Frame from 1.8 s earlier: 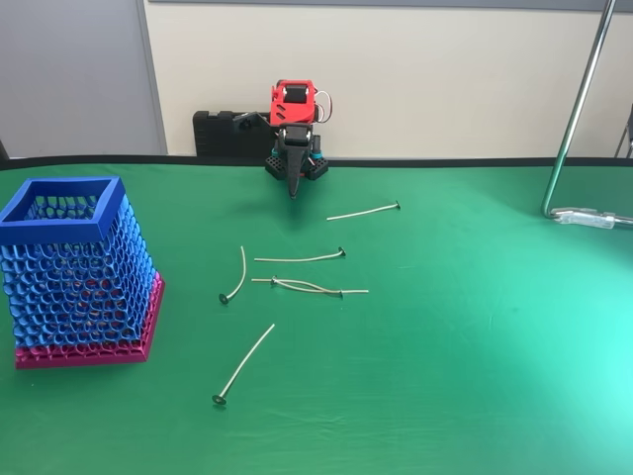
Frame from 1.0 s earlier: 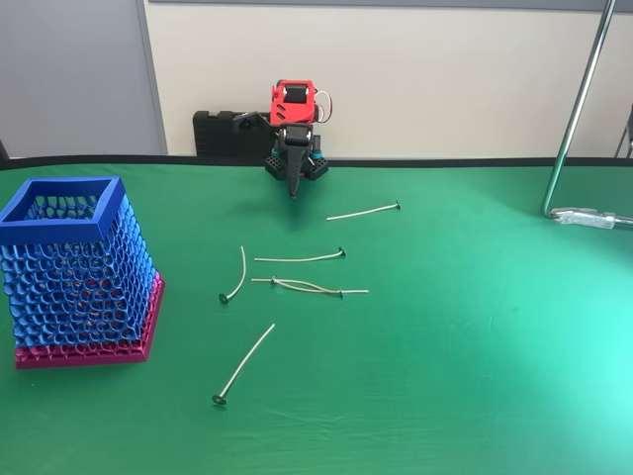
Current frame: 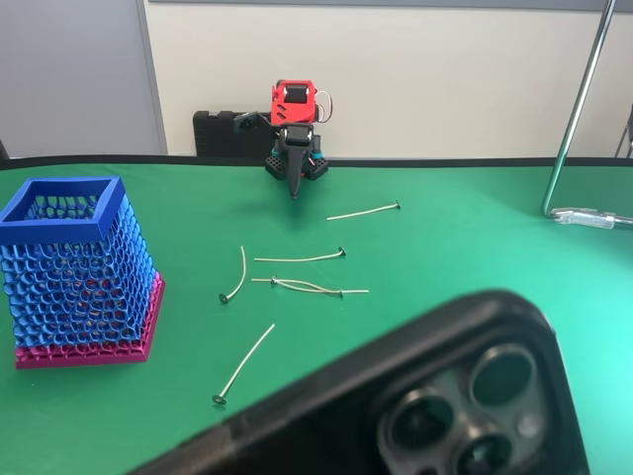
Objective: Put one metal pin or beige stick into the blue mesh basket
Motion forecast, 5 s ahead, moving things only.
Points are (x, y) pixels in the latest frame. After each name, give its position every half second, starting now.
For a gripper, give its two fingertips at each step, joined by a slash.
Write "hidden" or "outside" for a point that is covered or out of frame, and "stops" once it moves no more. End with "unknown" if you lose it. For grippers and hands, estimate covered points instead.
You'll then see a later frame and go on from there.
gripper: (293, 199)/(293, 199) (294, 196)/(294, 196) (296, 187)/(296, 187) (286, 188)/(286, 188) (279, 200)/(279, 200) (276, 222)/(285, 223) (273, 239)/(291, 242) (269, 258)/(285, 261) (268, 269)/(283, 272) (269, 277)/(281, 280) (269, 278)/(278, 281)

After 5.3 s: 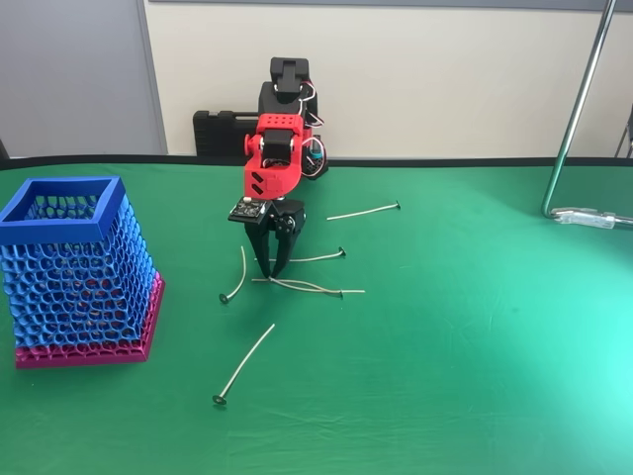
beige wick with metal tab: (316, 288) (322, 273) (347, 185) (265, 100) (198, 107) (130, 114) (91, 124) (95, 136) (94, 207) (91, 295) (92, 296)
beige wick with metal tab: (299, 284) (298, 271) stops
gripper: (269, 279)/(273, 280) (276, 276)/(276, 276) (295, 202)/(295, 202) (209, 123)/(209, 123) (113, 105)/(113, 105) (51, 123)/(51, 122) (53, 142)/(53, 142) (52, 154)/(52, 154) (45, 152)/(49, 135) (47, 158)/(48, 155) (115, 127)/(115, 127)

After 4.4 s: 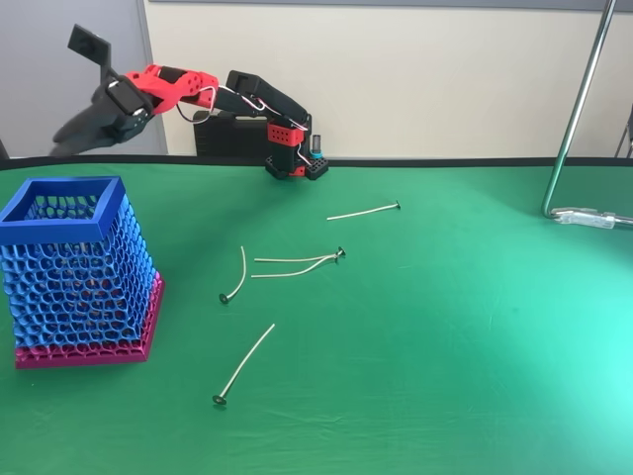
gripper: (44, 154)/(47, 138) (93, 132)/(93, 132) (200, 131)/(200, 131) (266, 171)/(266, 171) (281, 191)/(281, 191) (284, 204)/(284, 204) (285, 203)/(285, 203) (286, 199)/(286, 199) stops

